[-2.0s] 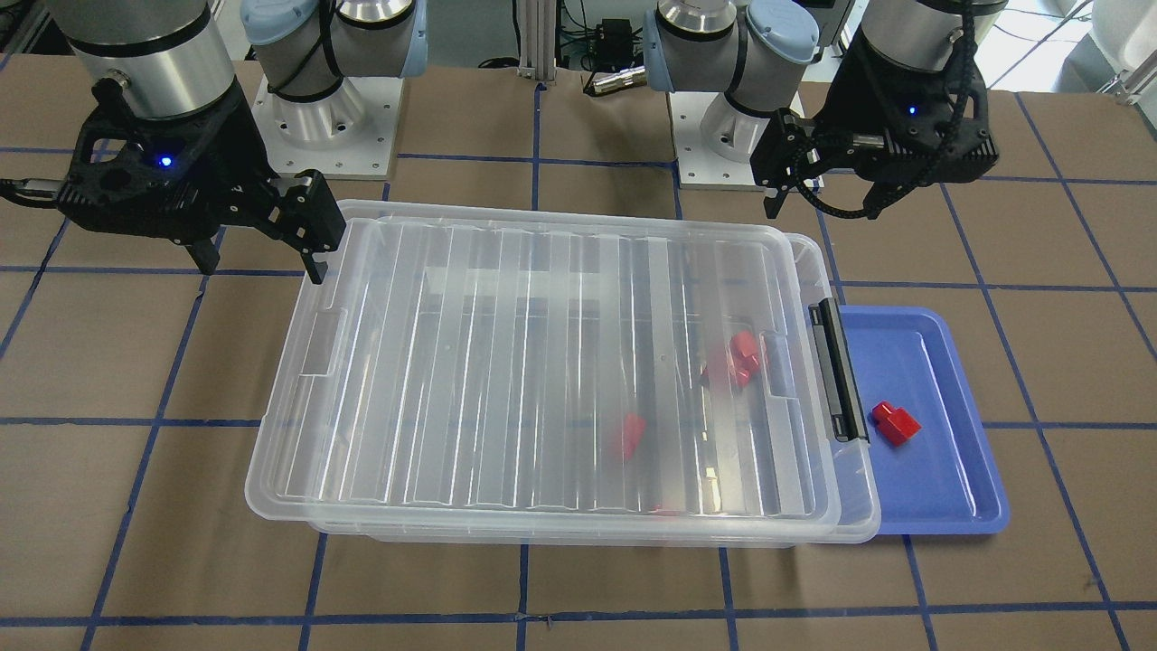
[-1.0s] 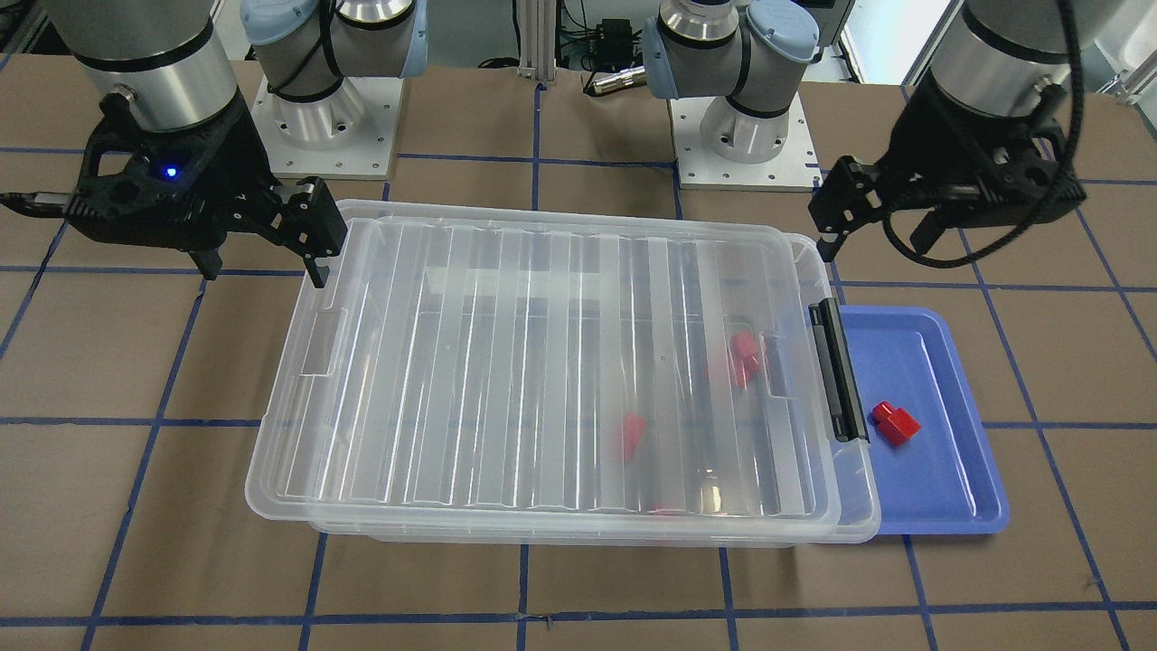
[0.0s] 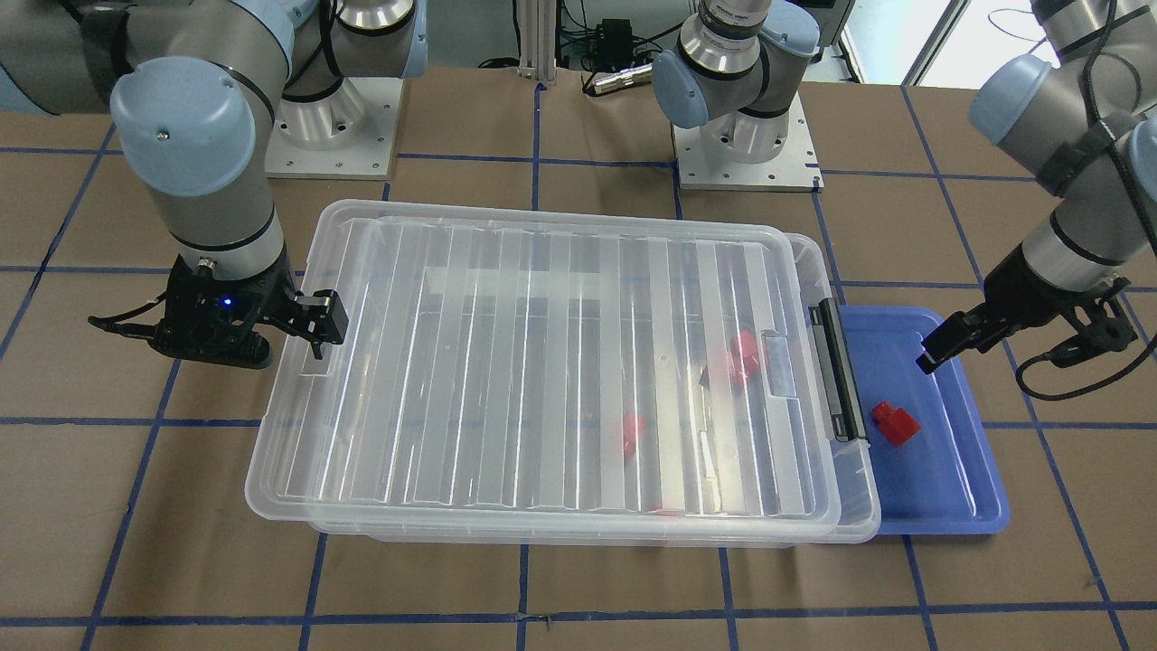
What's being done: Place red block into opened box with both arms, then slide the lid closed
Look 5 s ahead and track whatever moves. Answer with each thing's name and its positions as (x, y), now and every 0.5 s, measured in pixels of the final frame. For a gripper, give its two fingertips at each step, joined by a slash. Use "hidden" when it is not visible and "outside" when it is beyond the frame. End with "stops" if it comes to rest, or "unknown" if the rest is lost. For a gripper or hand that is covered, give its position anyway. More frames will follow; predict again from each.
clear plastic lid: (548, 365) (535, 366) (515, 367) (476, 367) (441, 367) (416, 366) (400, 365) (390, 365) stops
red block: (895, 423) (895, 423) (895, 423) (895, 423) (896, 423) (899, 422) (918, 401) (950, 367) (881, 373) (794, 387) (749, 397)
robot's left gripper: (975, 348)/(924, 366) (953, 372)/(905, 390) (936, 379)/(889, 397) (931, 389)/(886, 408) (918, 402)/(877, 422) (909, 412)/(874, 430) (921, 416)/(905, 424) (963, 377)/(943, 385) (848, 346)/(821, 348) (775, 383)/(749, 383) (763, 399)/(738, 399)
robot's right gripper: (317, 350)/(233, 338) (303, 355)/(220, 342) (270, 364)/(186, 349) (231, 365)/(148, 346) (193, 364)/(109, 341) (160, 360)/(76, 338) (149, 359)/(65, 337) (137, 358)/(53, 334) (135, 350)/(45, 328) (241, 307)/(141, 302) (284, 274)/(188, 265)

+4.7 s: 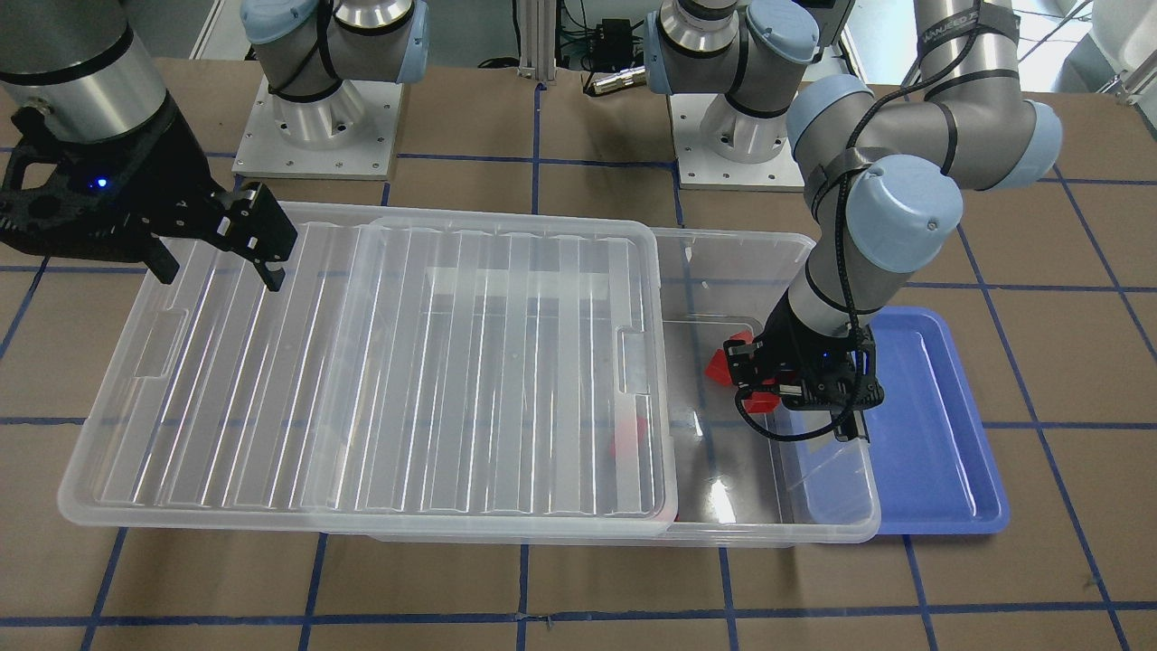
clear plastic lid: (389, 365) (389, 365) (389, 365) (389, 365) (389, 365) (389, 365) (389, 365) (389, 365) (389, 365) (412, 366) (466, 369)
red block: (757, 392) (743, 400) (728, 408) (713, 413) (703, 414) stops
robot's left gripper: (769, 392)/(743, 392) (758, 400)/(733, 401) (735, 410)/(711, 410) (729, 411)/(704, 411) (758, 401)/(695, 401) (778, 385)/(710, 385) (824, 333)/(746, 333) (863, 262)/(776, 262) (868, 245)/(779, 244) stops
robot's right gripper: (274, 285)/(176, 278) (284, 273)/(189, 264) (285, 273)/(189, 263) (285, 273)/(189, 263) (282, 275)/(186, 266) (236, 286)/(141, 274) (100, 290)/(7, 277) (74, 300)/outside (118, 317)/(37, 310) (137, 329)/(56, 324) (202, 340)/(120, 341)

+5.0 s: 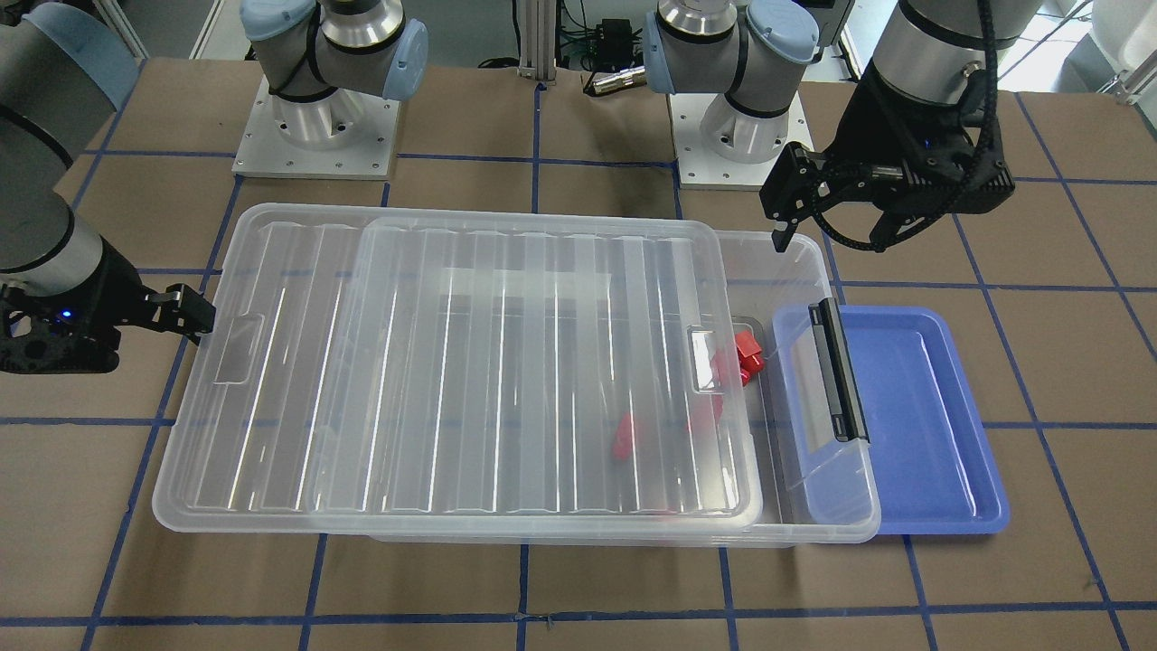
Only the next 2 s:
clear plastic lid: (466, 369) (528, 370) (543, 371) stops
robot's right gripper: (202, 340)/(120, 341) (264, 344)/(183, 348) (272, 346)/(188, 350) (257, 289)/(160, 293) (285, 244)/(187, 245)

